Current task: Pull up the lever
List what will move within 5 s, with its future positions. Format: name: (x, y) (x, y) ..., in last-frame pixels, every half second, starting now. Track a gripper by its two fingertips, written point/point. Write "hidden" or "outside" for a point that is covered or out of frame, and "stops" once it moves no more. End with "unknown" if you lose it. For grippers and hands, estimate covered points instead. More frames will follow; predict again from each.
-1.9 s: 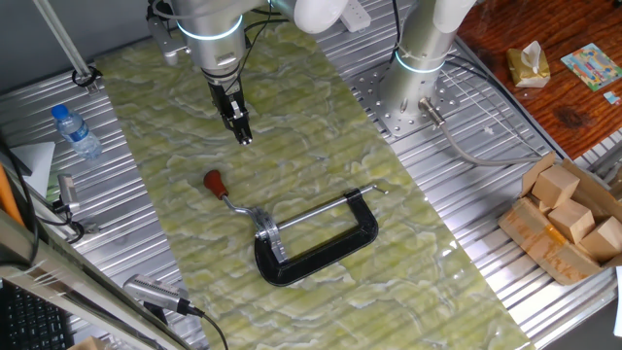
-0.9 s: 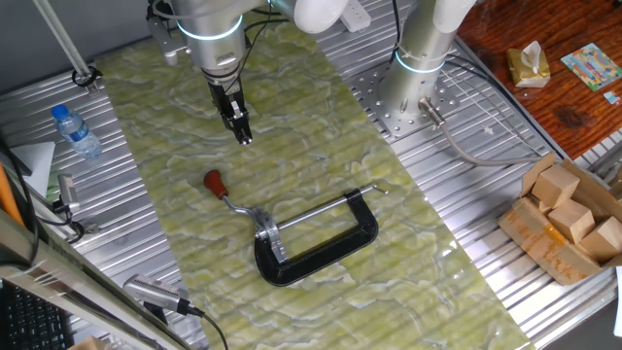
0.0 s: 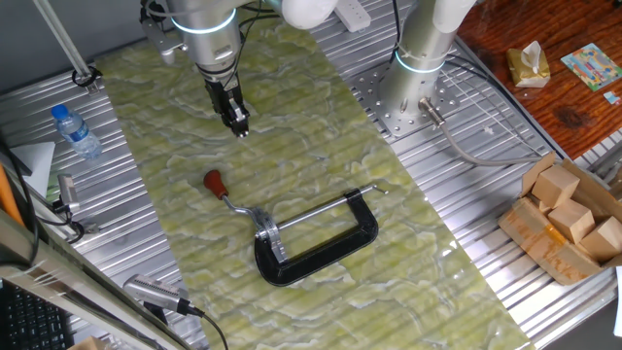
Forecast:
robot gripper: (244, 137)/(241, 134) (241, 131)/(234, 125) (241, 131)/(234, 125) (243, 142)/(235, 135) (239, 166)/(230, 158) (241, 172)/(230, 165) (240, 178)/(228, 171) (242, 177)/(230, 170) (240, 179)/(229, 171) stops

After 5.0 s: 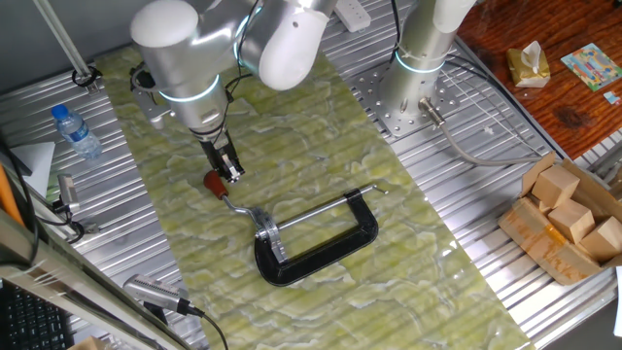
robot gripper: (236, 182)/(228, 172) (237, 181)/(229, 171) (240, 179)/(229, 172) (239, 178)/(224, 175) (237, 179)/(221, 181) (234, 182)/(219, 188) (231, 187)/(218, 194) (230, 189)/(216, 195) (230, 188)/(214, 193) (230, 188)/(215, 193) (234, 193)/(218, 199)

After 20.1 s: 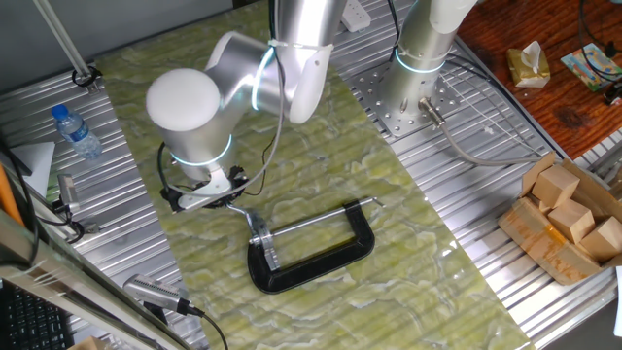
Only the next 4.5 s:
robot gripper: (227, 198)/(212, 203) (226, 194)/(210, 199) (225, 189)/(209, 194) (224, 186)/(208, 191) (200, 142)/(184, 146) (186, 127)/(170, 131) (188, 136)/(172, 140) (196, 147)/(179, 151) (203, 157)/(187, 161) (201, 157)/(185, 161)

